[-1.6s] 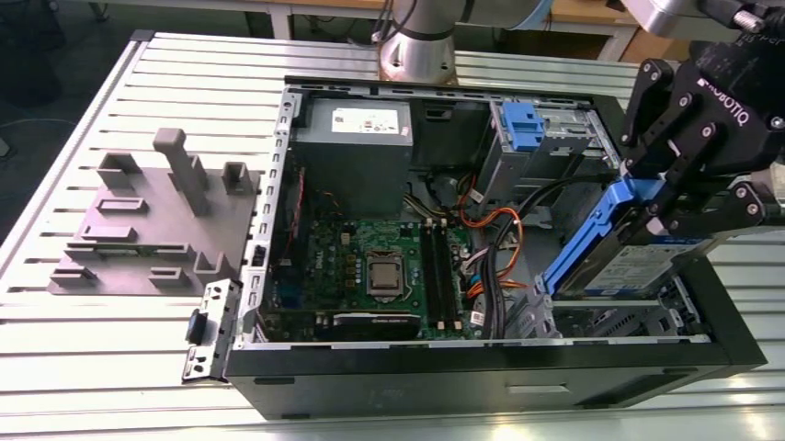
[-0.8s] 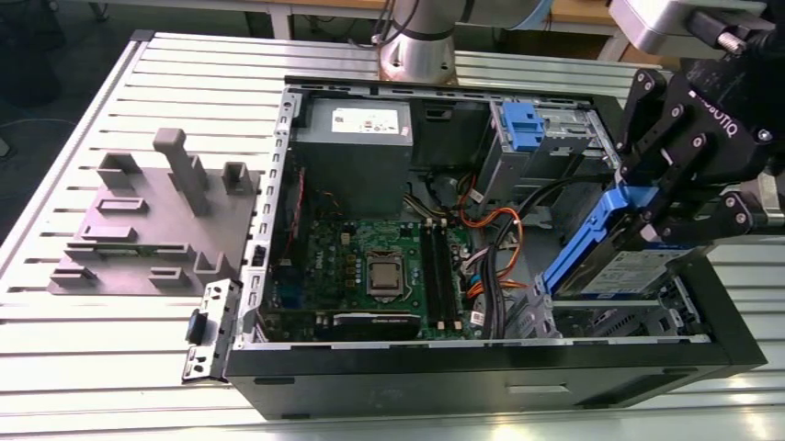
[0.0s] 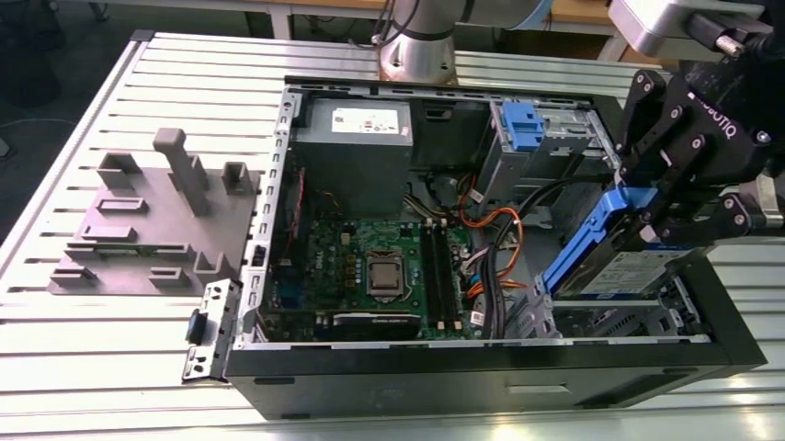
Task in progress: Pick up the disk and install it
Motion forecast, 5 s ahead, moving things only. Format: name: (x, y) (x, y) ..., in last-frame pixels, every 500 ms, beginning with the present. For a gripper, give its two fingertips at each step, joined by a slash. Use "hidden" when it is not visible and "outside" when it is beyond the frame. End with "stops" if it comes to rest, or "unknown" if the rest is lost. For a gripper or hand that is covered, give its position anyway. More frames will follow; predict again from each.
hard disk in blue caddy: (618, 252) (608, 268) (597, 284) (587, 300) (580, 310) stops
black power cable connector: hidden hidden hidden hidden (603, 249) (597, 253) (593, 256) stops
gripper: (612, 215)/(625, 244) (612, 214)/(625, 244) (608, 214)/(624, 251) (603, 222)/(618, 258) (601, 239)/(608, 255) (599, 253)/(599, 254) (594, 258)/(594, 259) stops

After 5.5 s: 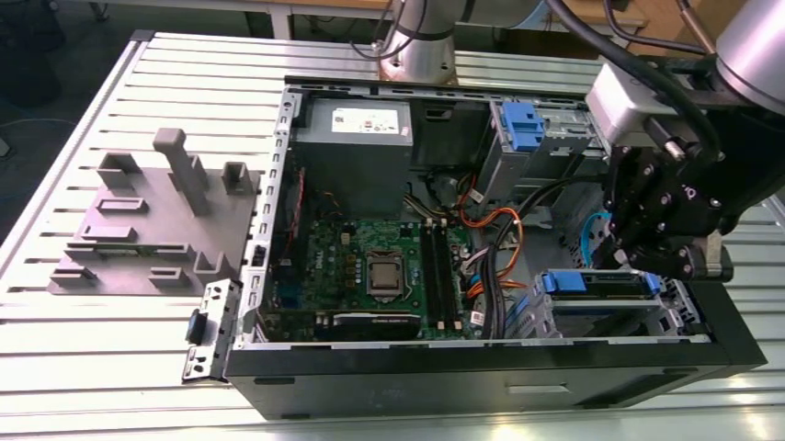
black power cable connector: (600, 261) (609, 260) (619, 259) (628, 258) (638, 256) (641, 256) (640, 255) (636, 245) (634, 237) (635, 233) (636, 229)
gripper: (601, 262)/(601, 263) (621, 263)/(621, 264) (633, 264)/(633, 264) (642, 263)/(643, 264) (646, 261)/(647, 262) (646, 261)/(647, 262) (645, 259)/(646, 259) (641, 249)/(642, 250) (637, 241)/(637, 242) (637, 237)/(637, 238) (640, 233)/(640, 233)

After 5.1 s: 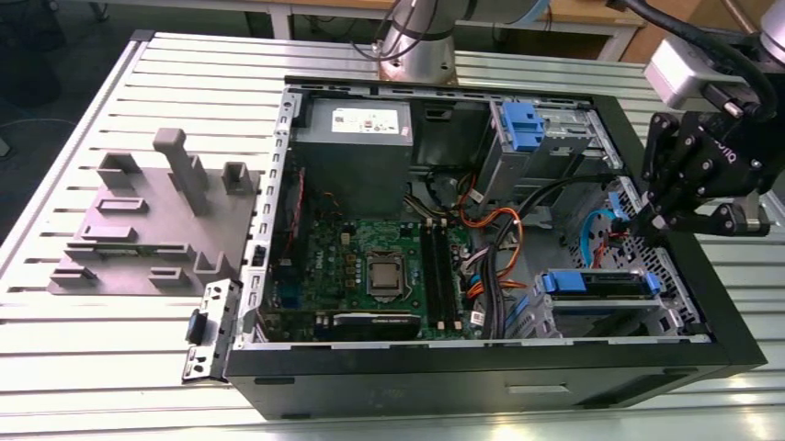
gripper: (640, 232)/(640, 232) (643, 229)/(643, 230) (648, 229)/(648, 229) (651, 231)/(652, 232) (651, 230)/(658, 242) stops

